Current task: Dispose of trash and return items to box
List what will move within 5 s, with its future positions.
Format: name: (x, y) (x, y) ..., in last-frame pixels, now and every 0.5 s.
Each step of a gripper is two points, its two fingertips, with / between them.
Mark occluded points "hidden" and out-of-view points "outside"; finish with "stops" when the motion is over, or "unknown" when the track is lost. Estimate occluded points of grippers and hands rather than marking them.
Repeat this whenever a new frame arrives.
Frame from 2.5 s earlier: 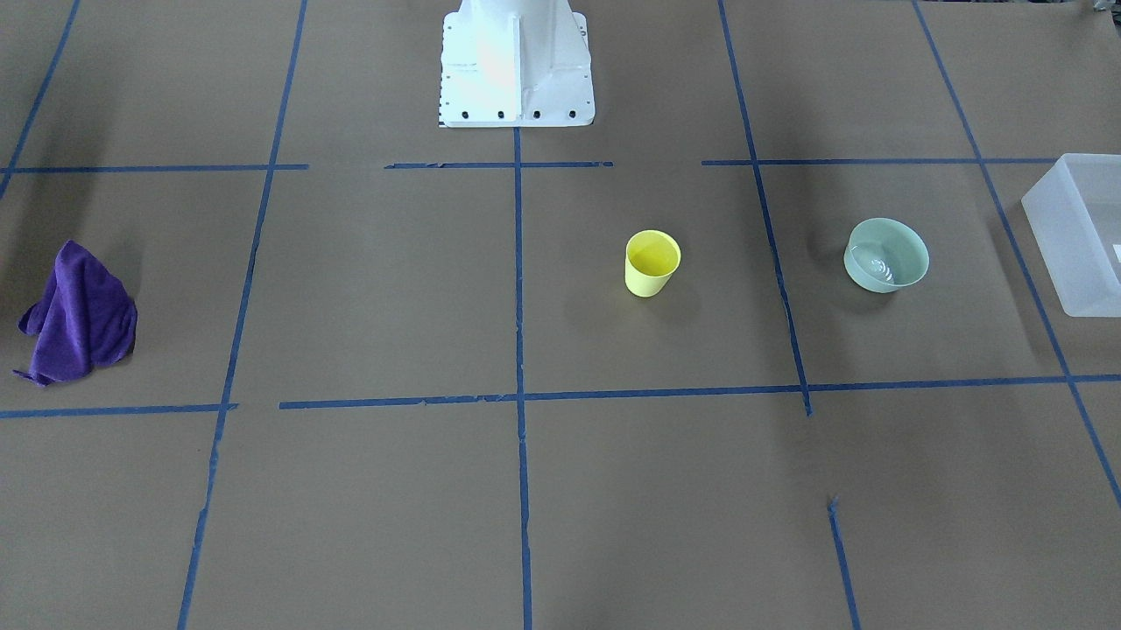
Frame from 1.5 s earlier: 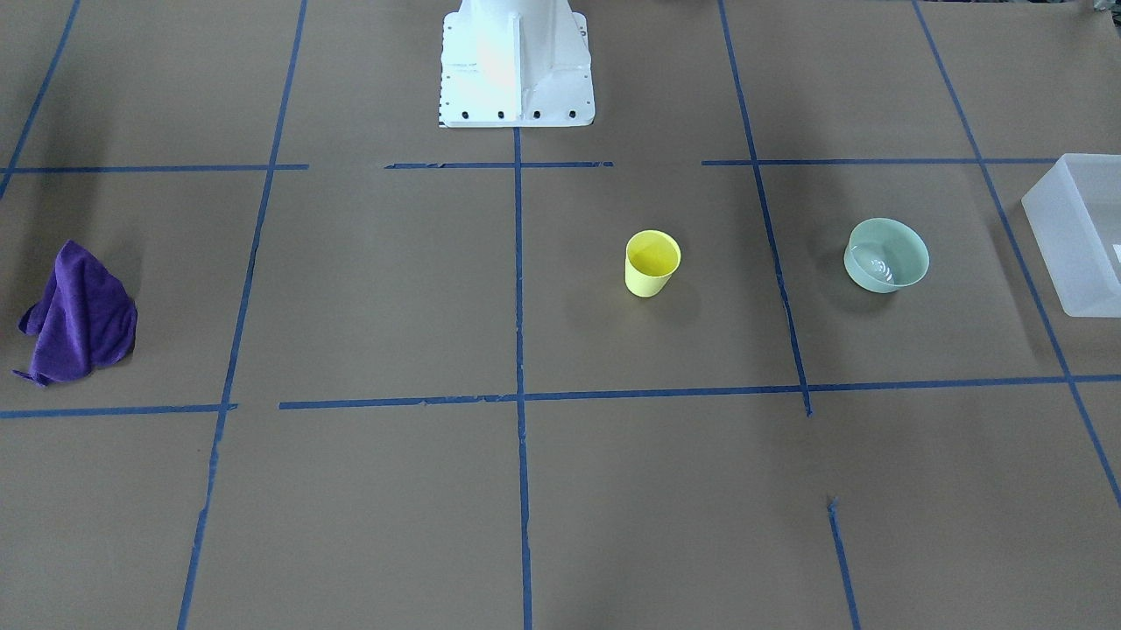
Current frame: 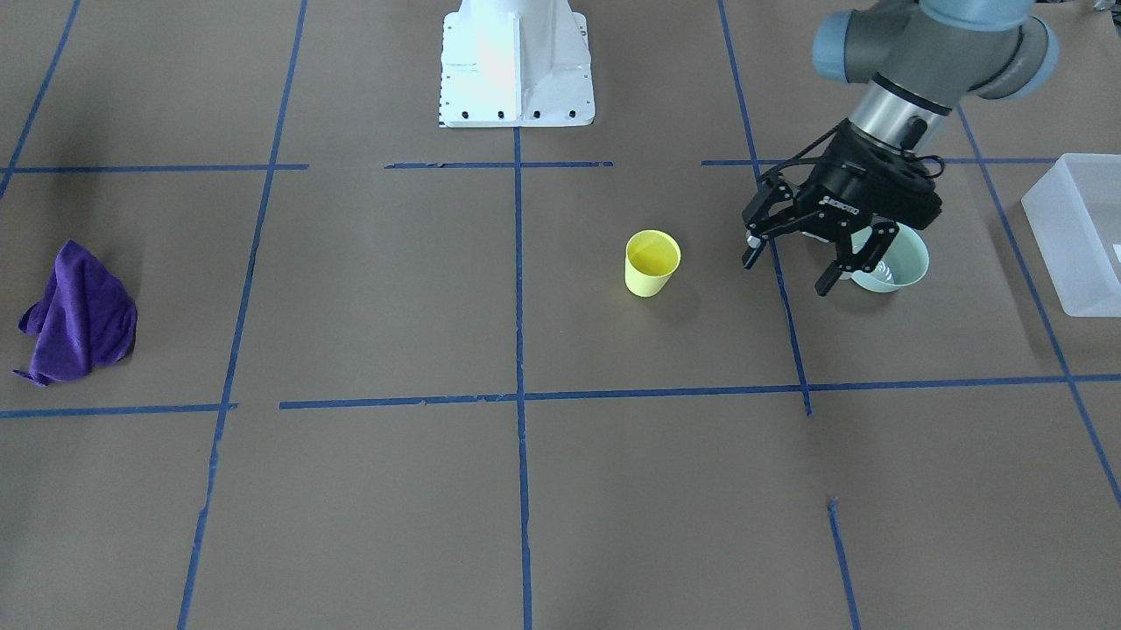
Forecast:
yellow cup: (652, 263) (652, 263) (658, 258) (666, 252) hidden hidden hidden hidden (1117, 219) stops
right gripper: (748, 264)/(821, 290) (671, 264)/(723, 267) (677, 257)/(706, 258) (692, 249)/(699, 252) outside outside outside outside outside outside outside

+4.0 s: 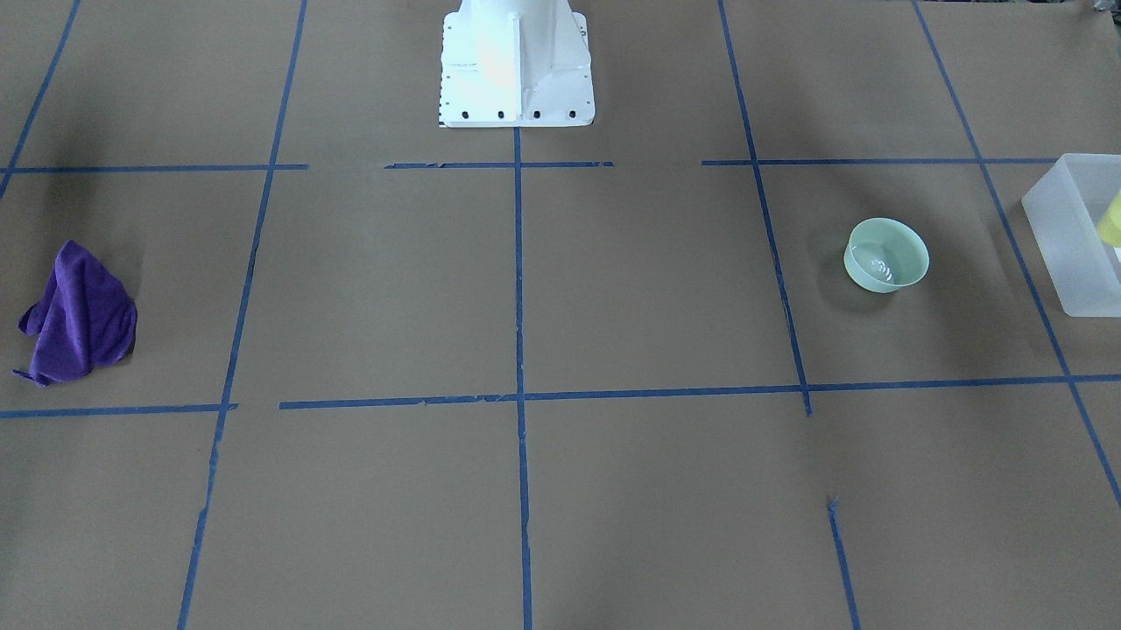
left gripper: outside outside outside outside outside (70, 249)/(8, 265) (42, 260)/(12, 268) (26, 266)/(14, 270) outside outside outside

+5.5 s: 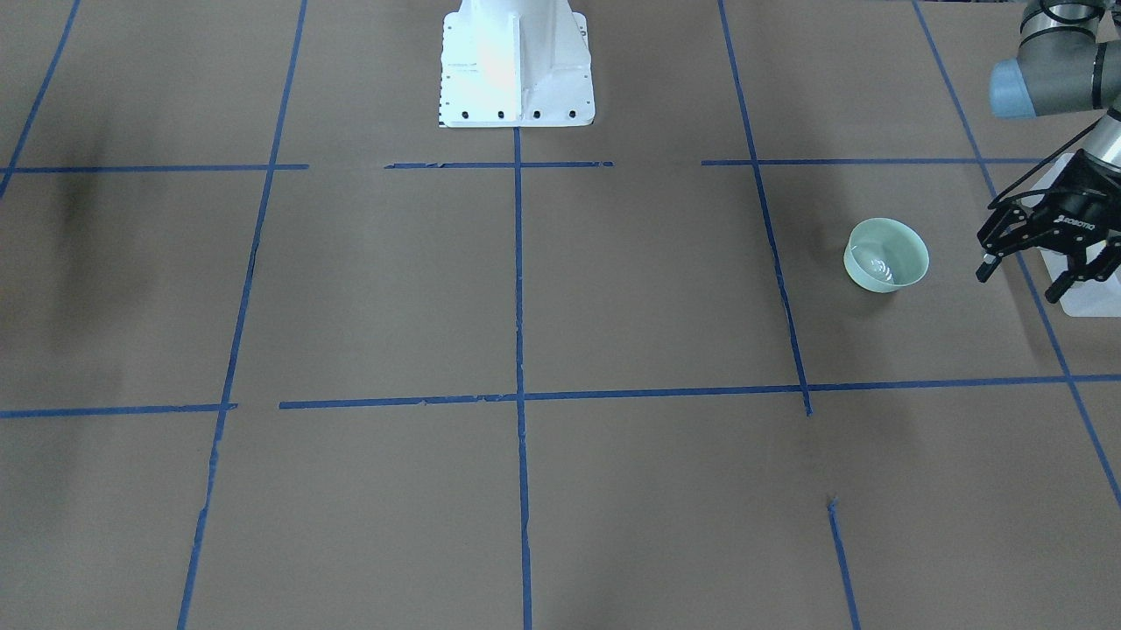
pale green bowl: (886, 256) (886, 256) (886, 256) (949, 246) (1027, 235) (1100, 224) hidden hidden hidden (1118, 254) (1118, 254)
right gripper: (981, 278)/(1049, 299) (925, 265)/(979, 285) (914, 266)/(940, 276) outside outside outside outside outside outside outside outside

